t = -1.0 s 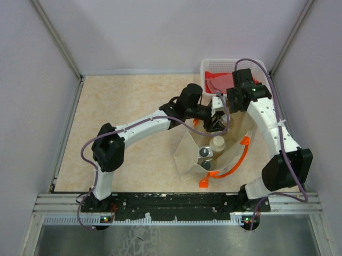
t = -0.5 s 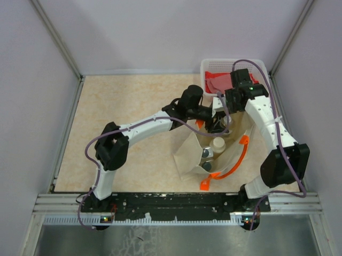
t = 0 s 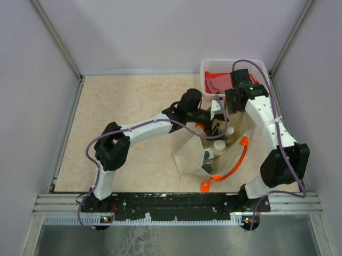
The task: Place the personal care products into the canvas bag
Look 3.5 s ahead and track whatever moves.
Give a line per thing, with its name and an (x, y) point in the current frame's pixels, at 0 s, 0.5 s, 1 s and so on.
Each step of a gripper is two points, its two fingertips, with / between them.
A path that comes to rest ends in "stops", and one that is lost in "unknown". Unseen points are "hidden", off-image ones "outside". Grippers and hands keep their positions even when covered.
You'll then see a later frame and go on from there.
robot's left gripper: (229, 122)/(228, 140) (230, 110)/(230, 129) (181, 57)/(193, 78) (179, 72)/(189, 91) (179, 81)/(188, 98) (144, 70)/(161, 74) (123, 76)/(142, 72) unknown
robot's right gripper: (237, 111)/(257, 107) (237, 111)/(256, 107) (238, 109)/(257, 105) (236, 108)/(256, 104) (235, 101)/(258, 98) (230, 80)/(254, 78) (226, 79)/(248, 77) unknown

